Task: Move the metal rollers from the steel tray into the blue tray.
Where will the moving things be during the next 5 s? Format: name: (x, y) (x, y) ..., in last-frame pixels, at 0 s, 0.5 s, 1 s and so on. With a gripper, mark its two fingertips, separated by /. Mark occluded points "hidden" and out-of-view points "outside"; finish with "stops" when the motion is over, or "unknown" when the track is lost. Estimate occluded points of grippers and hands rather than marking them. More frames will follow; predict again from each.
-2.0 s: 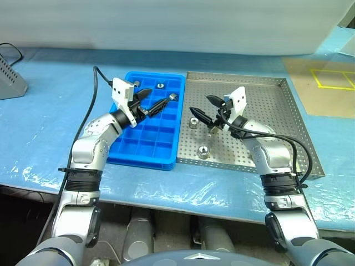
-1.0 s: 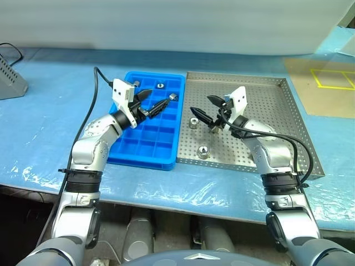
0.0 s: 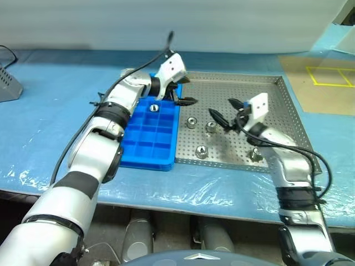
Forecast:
metal roller: (191, 122) (182, 123) (177, 125) (171, 127) (170, 127) (168, 127) (167, 126) (170, 115) (153, 103) (126, 112) (124, 117)
metal roller: (202, 152) (193, 150) (190, 150) (185, 150) (184, 150) (183, 150) (182, 150) (184, 149) (192, 150) (205, 151) (207, 151)
metal roller: (211, 127) (202, 125) (197, 124) (192, 125) (190, 125) (189, 124) (188, 124) (188, 124) hidden hidden hidden
metal roller: (256, 155) hidden hidden (235, 143) hidden hidden hidden hidden hidden hidden hidden
metal roller: hidden (240, 130) hidden (230, 127) (229, 127) (228, 126) (227, 125) (227, 125) hidden hidden hidden
left gripper: (190, 81)/(198, 101) (184, 111)/(186, 129) (179, 120)/(178, 134) (174, 122)/(172, 136) (172, 122)/(171, 135) (171, 122)/(169, 134) (169, 121)/(168, 132) (173, 111)/(174, 120) (157, 98)/(160, 107) (127, 105)/(133, 115) (124, 111)/(131, 120)
right gripper: (228, 99)/(209, 109) (224, 113)/(207, 128) (222, 121)/(203, 134) (224, 122)/(204, 134) (224, 122)/(203, 133) (222, 122)/(202, 132) (220, 121)/(200, 131) (216, 116)/(196, 128) (204, 106)/(186, 119) (189, 100)/(174, 115) (182, 99)/(168, 115)

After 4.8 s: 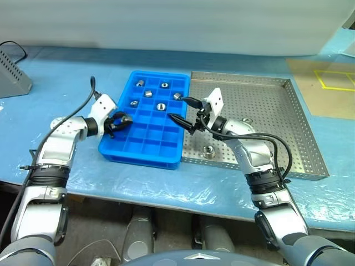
metal roller: (126, 120) (122, 114) (120, 123) (118, 129) (123, 129) hidden (99, 140) (99, 141) (104, 138) (110, 134) (123, 129)
metal roller: (209, 152) (206, 151) (206, 151) (205, 151) (207, 152) (197, 150) (188, 149) (187, 149) (167, 133) (147, 117) (129, 103)
metal roller: hidden hidden hidden hidden hidden (217, 132) (207, 130) (205, 129) hidden hidden hidden
metal roller: hidden hidden hidden hidden hidden (252, 149) (240, 144) (239, 142) hidden hidden hidden
metal roller: hidden hidden hidden hidden hidden (248, 131) (236, 126) (234, 124) hidden hidden hidden
left gripper: (125, 114)/(132, 122) (121, 108)/(129, 116) (120, 117)/(127, 125) (119, 124)/(125, 132) (139, 101)/(150, 115) (192, 124)/(190, 142) (192, 140)/(186, 156) (189, 142)/(184, 155) (168, 126)/(167, 139) (147, 110)/(151, 123) (128, 98)/(136, 109)
right gripper: (181, 98)/(168, 114) (183, 99)/(169, 115) (179, 101)/(166, 118) (177, 103)/(165, 121) (183, 104)/(170, 122) (246, 108)/(225, 120) (252, 120)/(228, 130) (248, 117)/(225, 127) (222, 114)/(203, 128) (195, 111)/(182, 128) (173, 108)/(162, 128)

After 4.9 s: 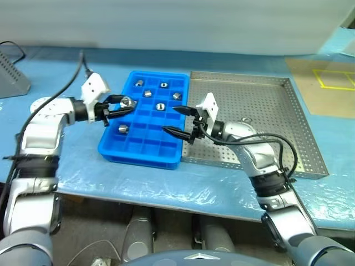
metal roller: (123, 129) hidden hidden hidden (124, 129) (114, 134) (97, 142) (87, 148) stops
metal roller: (126, 103) (137, 104) (145, 108) (145, 114) (144, 117) (133, 121) (115, 126) (106, 130) stops
metal roller: hidden hidden hidden hidden (230, 135) (221, 132) (206, 127) (197, 126) (193, 126) (193, 128) (190, 115)
metal roller: hidden hidden hidden hidden (260, 157) (252, 151) (239, 142) (229, 139) (226, 137) stops
metal roller: hidden hidden (264, 137) (264, 136) hidden hidden (233, 124) (223, 121) (220, 120) stops
left gripper: (126, 98)/(134, 109) (135, 100)/(145, 109) (141, 104)/(152, 112) (140, 107)/(152, 117) (155, 87)/(168, 101) (186, 90)/(194, 106) (220, 117)/(221, 135) (206, 116)/(210, 131) (197, 119)/(199, 134) (195, 122)/(197, 135) (192, 111)/(196, 122)
right gripper: (172, 108)/(162, 128) (173, 110)/(162, 130) (175, 111)/(163, 130) (177, 110)/(165, 128) (194, 99)/(179, 115) (225, 104)/(205, 117) (256, 126)/(231, 135) (255, 127)/(230, 136) (251, 126)/(227, 135) (249, 125)/(225, 135) (242, 119)/(219, 130)

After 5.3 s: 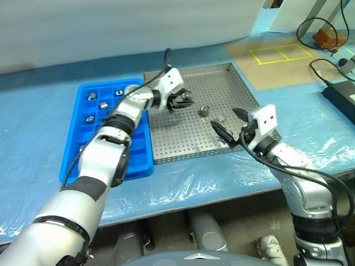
metal roller: (85, 150) (113, 132) (130, 126) hidden hidden hidden (97, 142) (73, 159) (65, 167) (64, 167) (62, 171)
metal roller: hidden hidden (147, 115) (141, 117) (141, 117) hidden (115, 125) (92, 137) (82, 144) (82, 144) (79, 147)
metal roller: (186, 95) (138, 109) (130, 133) (134, 139) (133, 149) (128, 151) hidden (90, 173) (83, 181) (83, 179) (82, 183)
metal roller: (227, 136) hidden hidden hidden hidden (256, 152) (239, 142) (215, 135) (209, 130) (204, 129) (204, 129)
metal roller: (221, 119) hidden hidden (259, 136) (260, 136) (251, 134) (233, 124) hidden hidden hidden hidden
left gripper: (189, 91)/(194, 102) (138, 104)/(145, 115) (129, 127)/(136, 139) (134, 131)/(142, 144) (142, 125)/(152, 140) (179, 115)/(185, 132) (220, 123)/(223, 142) (223, 133)/(227, 152) (225, 119)/(229, 137) (211, 121)/(219, 134) (205, 123)/(213, 137)
right gripper: (232, 109)/(211, 121) (197, 105)/(183, 120) (189, 106)/(176, 123) (192, 110)/(179, 127) (195, 112)/(181, 128) (241, 110)/(221, 124) (261, 128)/(235, 137) (280, 138)/(251, 145) (278, 142)/(250, 149) (275, 140)/(246, 147) (273, 140)/(245, 148)

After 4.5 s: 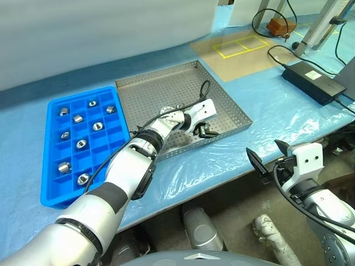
metal roller: (64, 167) (62, 171) (60, 175) (61, 174) (61, 174) (60, 175) hidden hidden hidden hidden hidden
metal roller: (82, 144) (79, 147) (77, 149) (78, 149) (78, 149) (77, 149) hidden hidden (140, 120) (134, 123) (136, 124)
metal roller: (83, 179) (82, 183) (80, 187) (81, 187) (81, 187) (85, 182) (110, 161) (125, 154) (131, 152) (126, 153) (129, 154)
metal roller: (204, 129) (204, 129) (204, 130) (205, 131) (206, 131) (210, 132) (236, 139) (256, 148) (263, 152) (254, 153) (254, 156)
metal roller: hidden hidden hidden hidden hidden (202, 116) (229, 121) (250, 129) (258, 133) (248, 135) (251, 137)
left gripper: (211, 121)/(219, 134) (205, 123)/(213, 137) (199, 125)/(207, 140) (201, 125)/(210, 140) (201, 118)/(209, 133) (190, 96)/(199, 111) (173, 119)/(182, 133) (181, 124)/(190, 140) (192, 134)/(199, 152) (188, 131)/(195, 149) (185, 131)/(193, 147)
right gripper: (275, 140)/(246, 147) (273, 140)/(245, 148) (271, 141)/(244, 149) (267, 142)/(241, 151) (263, 142)/(237, 151) (252, 134)/(229, 144) (251, 123)/(234, 137) (261, 135)/(248, 150) (267, 143)/(256, 157) (257, 142)/(245, 155) (254, 150)/(250, 156)

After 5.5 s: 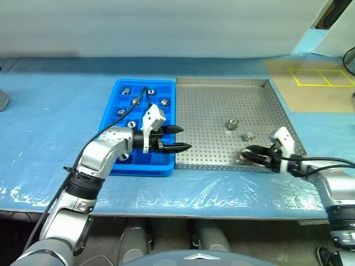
metal roller: (132, 125) hidden (141, 119) (141, 119) hidden hidden hidden hidden hidden (145, 117) (146, 117)
metal roller: (124, 156) (124, 154) (131, 150) (131, 149) (130, 151) (126, 153) (124, 153) (121, 154) (127, 151) (133, 149) (136, 148)
metal roller: (246, 155) (199, 130) (175, 118) (170, 119) (170, 123) (165, 123) (162, 123) (160, 123) (167, 123) (173, 123) (176, 123)
metal roller: (249, 136) hidden hidden (258, 140) (257, 139) (246, 137) (235, 136) (209, 117) (191, 132) (173, 147) (166, 151)
left gripper: (184, 130)/(192, 146) (158, 117)/(168, 133) (131, 109)/(143, 124) (142, 114)/(154, 127) (158, 114)/(169, 129) (162, 117)/(172, 132) (161, 118)/(170, 133) (152, 114)/(163, 128) (143, 114)/(154, 128) (133, 114)/(145, 128) (131, 115)/(143, 129)
right gripper: (246, 147)/(241, 154) (198, 123)/(193, 131) (174, 112)/(169, 119) (170, 112)/(164, 121) (209, 100)/(200, 109) (229, 116)/(219, 123) (228, 123)/(217, 129) (211, 114)/(199, 120) (191, 123)/(184, 132) (172, 133)/(169, 144) (172, 129)/(169, 139)

